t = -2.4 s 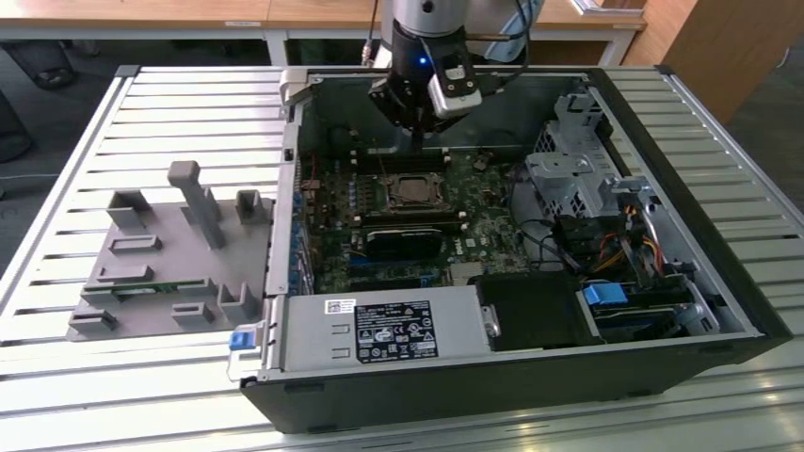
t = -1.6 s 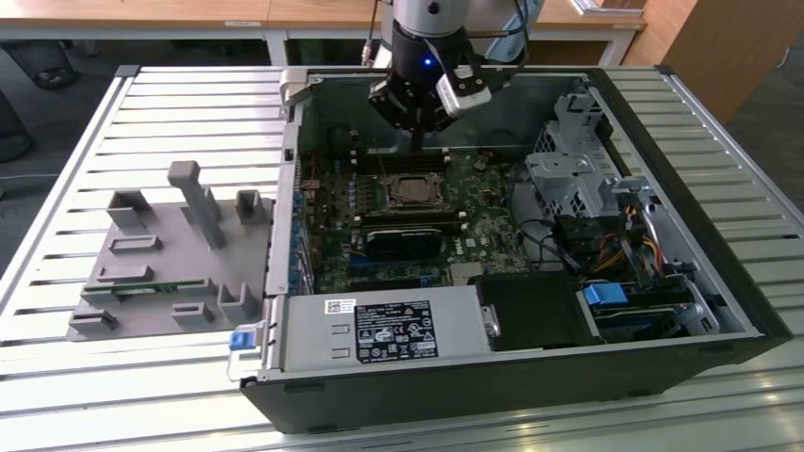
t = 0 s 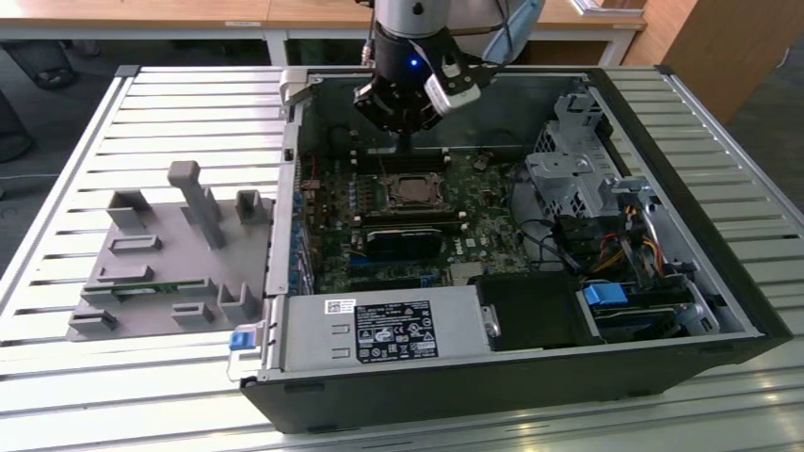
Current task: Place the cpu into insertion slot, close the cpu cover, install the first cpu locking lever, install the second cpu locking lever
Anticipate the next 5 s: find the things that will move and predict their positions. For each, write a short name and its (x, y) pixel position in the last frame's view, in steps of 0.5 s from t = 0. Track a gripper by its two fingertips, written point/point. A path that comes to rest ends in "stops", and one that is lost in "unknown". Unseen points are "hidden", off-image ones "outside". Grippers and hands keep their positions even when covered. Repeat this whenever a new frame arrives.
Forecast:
gripper: (407, 171)/(406, 171) (402, 171)/(402, 171) (393, 173)/(393, 173) (388, 175)/(388, 175) (380, 175)/(379, 175) (376, 176)/(375, 176) (372, 177)/(372, 177) (371, 174)/(370, 174) (369, 173)/(369, 173) (371, 172)/(370, 172) (380, 171)/(380, 171)

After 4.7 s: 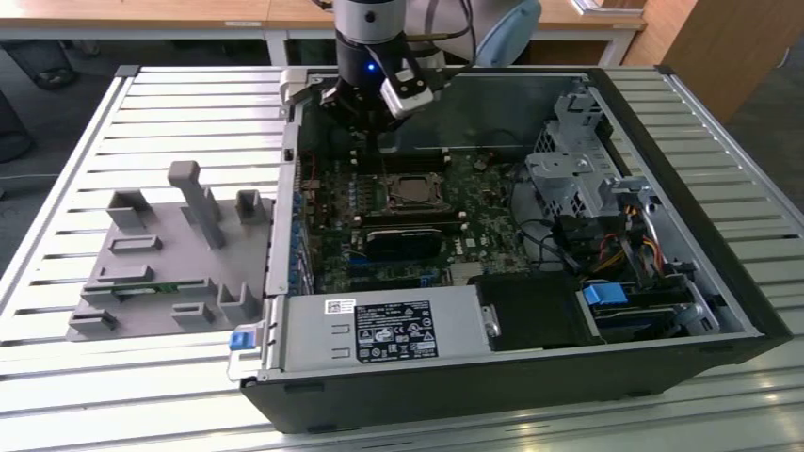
metal cpu locking lever: (383, 164) (391, 164) (399, 164) (407, 166) stops
gripper: (373, 172)/(373, 172) (385, 170)/(385, 170) (399, 168)/(398, 168) (405, 167)/(405, 167) (405, 167)/(405, 167) (408, 169)/(408, 169) (413, 171)/(412, 171) (415, 173)/(415, 173) stops

